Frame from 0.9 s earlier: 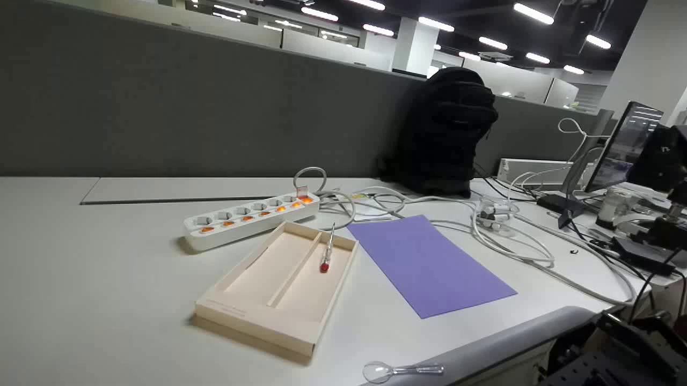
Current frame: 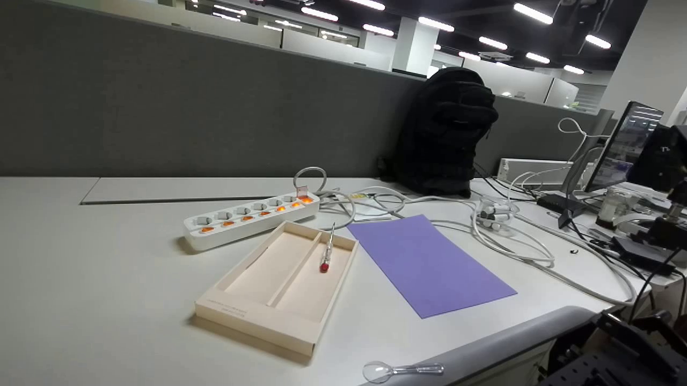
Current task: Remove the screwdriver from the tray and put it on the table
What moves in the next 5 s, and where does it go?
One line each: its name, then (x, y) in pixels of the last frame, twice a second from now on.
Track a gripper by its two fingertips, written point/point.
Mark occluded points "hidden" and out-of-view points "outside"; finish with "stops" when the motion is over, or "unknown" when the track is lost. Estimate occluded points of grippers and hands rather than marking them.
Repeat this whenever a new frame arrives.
gripper: (568, 54)/(558, 28) (522, 85)/(510, 71) (468, 131)/(454, 133) (435, 182)/(419, 194) (434, 188)/(417, 199) (419, 200)/(395, 213) (404, 226)/(372, 241) (371, 234)/(338, 248) (347, 235)/(312, 246) (347, 242)/(311, 253) (345, 247)/(315, 257)

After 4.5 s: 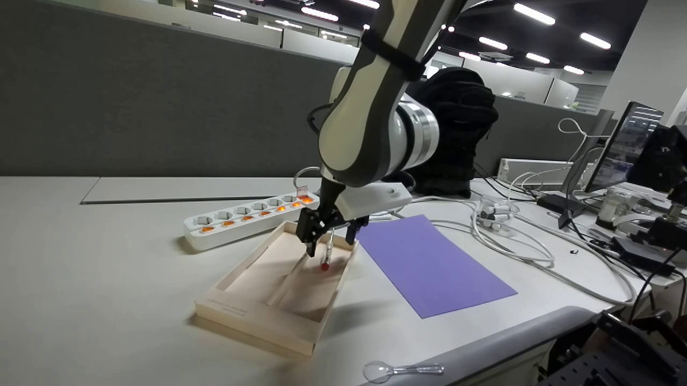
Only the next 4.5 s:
clear screwdriver with red cap: (328, 250) (330, 246) (332, 242) (347, 228) (387, 211) (413, 236) (408, 256) (399, 259) stops
gripper: (347, 242)/(312, 253) (345, 247)/(316, 257) (334, 251)/(323, 255) (343, 225)/(337, 227) (391, 206)/(384, 207) (417, 237)/(410, 238) (407, 260)/(401, 261) (401, 258)/(391, 259) (413, 254)/(384, 257) unknown

